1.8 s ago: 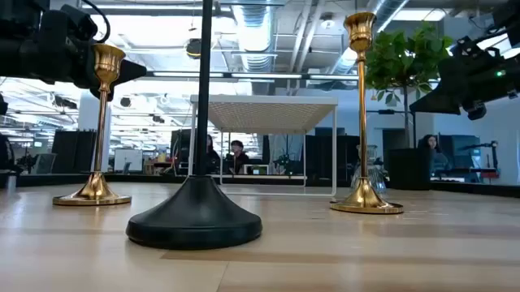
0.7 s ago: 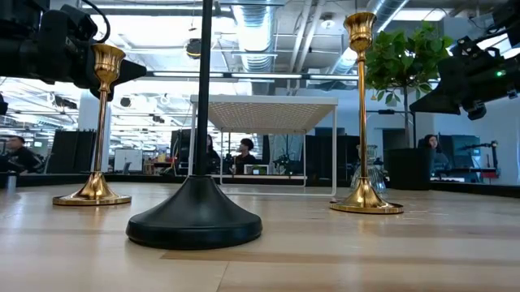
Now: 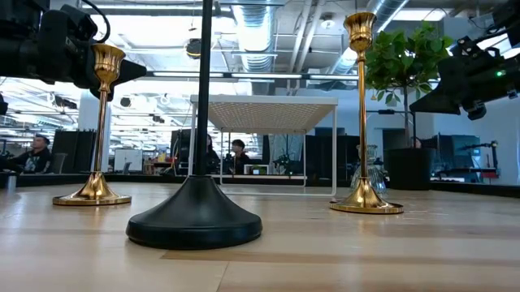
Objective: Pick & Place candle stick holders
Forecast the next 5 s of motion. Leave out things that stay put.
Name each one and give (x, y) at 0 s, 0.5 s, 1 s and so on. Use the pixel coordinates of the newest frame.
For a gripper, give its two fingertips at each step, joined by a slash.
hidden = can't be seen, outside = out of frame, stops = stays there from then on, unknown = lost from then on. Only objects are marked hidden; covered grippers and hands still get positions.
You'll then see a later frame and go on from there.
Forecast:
robot's left gripper: (145, 71)/(144, 70) (145, 70)/(145, 70) (145, 69)/(145, 69) (145, 67)/(145, 66) (145, 65)/(145, 64) (145, 63)/(145, 62) (154, 38)/(154, 38) (199, 50)/(199, 50) (178, 29)/(178, 29) (171, 27)/(171, 27) (170, 29)/(170, 29)
robot's right gripper: (409, 109)/(409, 109) (409, 109)/(409, 109) (407, 102)/(407, 102) (407, 102)/(407, 102) (405, 98)/(405, 98) (398, 77)/(398, 77) (382, 80)/(382, 80) (398, 104)/(398, 104) (395, 125)/(395, 125) (382, 140)/(382, 140) (376, 149)/(380, 144)

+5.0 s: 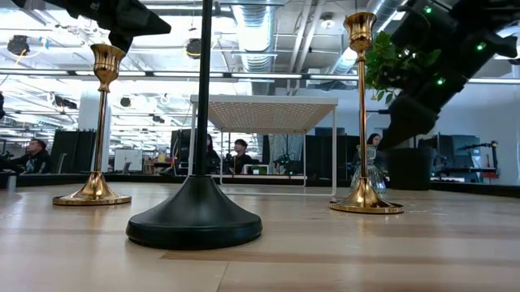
clear ribbed glass candle holder: (367, 173) (365, 173) (363, 173) (363, 173) (364, 143) (361, 105) (344, 71) (324, 81) (304, 91) (291, 98) (288, 100)
robot's right gripper: (376, 149)/(380, 144) (361, 156)/(372, 154) (347, 158)/(360, 160) (350, 161)/(360, 162) (354, 157)/(360, 157) (356, 90)/(362, 92) (330, 53)/(335, 56) (290, 70)/(295, 73) (282, 84)/(287, 87) stops

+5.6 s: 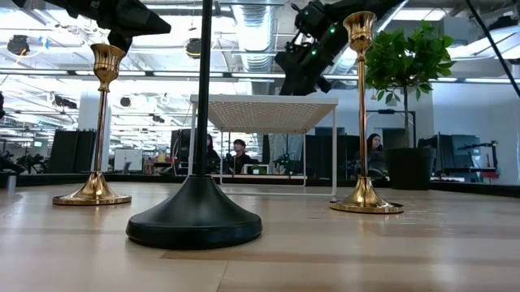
robot's right gripper: (279, 100)/(284, 102) (276, 98)/(285, 100) (279, 81)/(292, 86) (312, 30)/(319, 41) (362, 9)/(362, 18) (378, 8)/(378, 9) (393, 5)/(393, 5) outside (428, 38)/(428, 38) (436, 65)/(436, 65) (438, 84)/(438, 84)

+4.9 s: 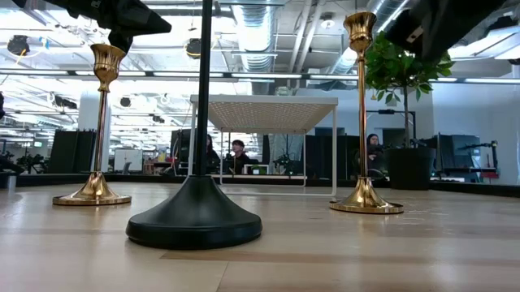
gold candlestick holder: (363, 115) (363, 115) (363, 115) (363, 115) (366, 116) (371, 117) (377, 118) (383, 92) (340, 39) (301, 18) (289, 31)
robot's right gripper: (430, 62)/(430, 62) (427, 119)/(427, 119) (421, 116)/(421, 116) (403, 118)/(403, 118) (381, 89)/(374, 103) (367, 58)/(355, 92) (347, 63)/(344, 75) (351, 57)/(350, 61) outside outside (285, 4)/(285, 5)

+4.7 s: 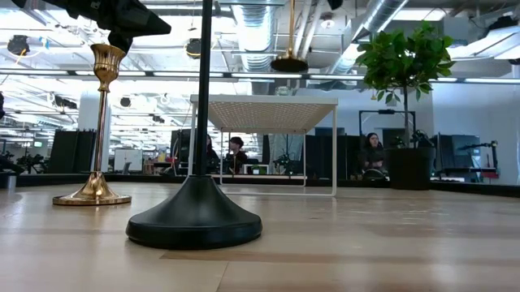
gold candlestick holder: (292, 21) (288, 37) (286, 58) (287, 65) (288, 71) stops
robot's left gripper: (171, 30)/(171, 29) (171, 30)/(171, 29) (171, 30)/(171, 30) (171, 30)/(171, 30) (171, 30)/(171, 30) (171, 30)/(171, 30) (171, 30)/(171, 30) (171, 30)/(171, 30) (173, 35)/(173, 35) (177, 44)/(177, 44) (177, 43)/(177, 43)
robot's right gripper: outside (281, 15)/(282, 16) (278, 39)/(278, 40) (275, 53)/(276, 54) (277, 56)/(279, 59) (278, 56)/(283, 62) (296, 60)/(302, 67) (360, 9)/(356, 21) outside (474, 8)/(474, 8) outside

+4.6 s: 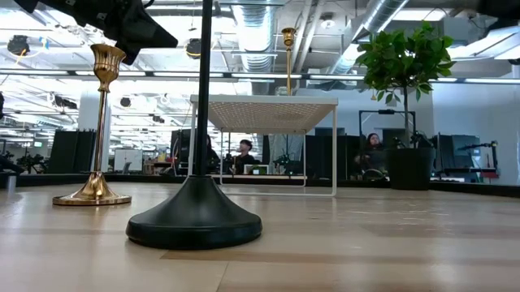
black candlestick holder: hidden hidden hidden hidden hidden hidden hidden (305, 37) (297, 43) (292, 31) (291, 21)
robot's left gripper: (177, 43)/(177, 43) (177, 43)/(177, 43) (177, 43)/(177, 43) (177, 43)/(177, 43) (177, 44)/(177, 43) (177, 44)/(177, 43) (177, 44)/(177, 43) (177, 44)/(177, 43) (177, 44)/(177, 44) (179, 20)/(179, 20) outside
robot's right gripper: (495, 12)/(495, 12) outside outside outside outside outside outside outside (307, 18)/(307, 19) outside outside

